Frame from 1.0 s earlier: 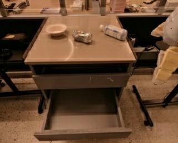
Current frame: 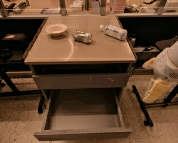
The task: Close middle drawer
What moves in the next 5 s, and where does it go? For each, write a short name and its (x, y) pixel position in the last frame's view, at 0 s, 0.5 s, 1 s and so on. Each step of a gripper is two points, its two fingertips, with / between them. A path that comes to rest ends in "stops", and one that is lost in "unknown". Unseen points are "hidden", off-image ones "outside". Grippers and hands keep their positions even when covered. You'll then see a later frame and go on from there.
robot gripper with yellow fingers: (143, 66)/(145, 101) (138, 90)/(139, 105) (137, 103)/(137, 106) (136, 108)/(136, 111) (133, 118)/(133, 120) (131, 123)/(132, 126) (130, 124)/(130, 126) (128, 126)/(128, 128) (126, 128)/(127, 130) (113, 137)/(114, 139) (105, 141)/(106, 142)

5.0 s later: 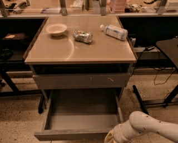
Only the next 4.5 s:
gray wooden drawer: (83, 115) (83, 115) (83, 114) (83, 112) (83, 111) (83, 103) (83, 100) (83, 97) (83, 95) (83, 95)
robot gripper with yellow fingers: (105, 141)/(106, 142) (103, 139)/(104, 141) (102, 135)/(105, 141) (102, 132)/(107, 142) (101, 128)/(109, 142) (100, 119)/(105, 137) (99, 118)/(99, 122) (100, 112)/(101, 115) (101, 110)/(101, 112) (101, 110)/(101, 112)

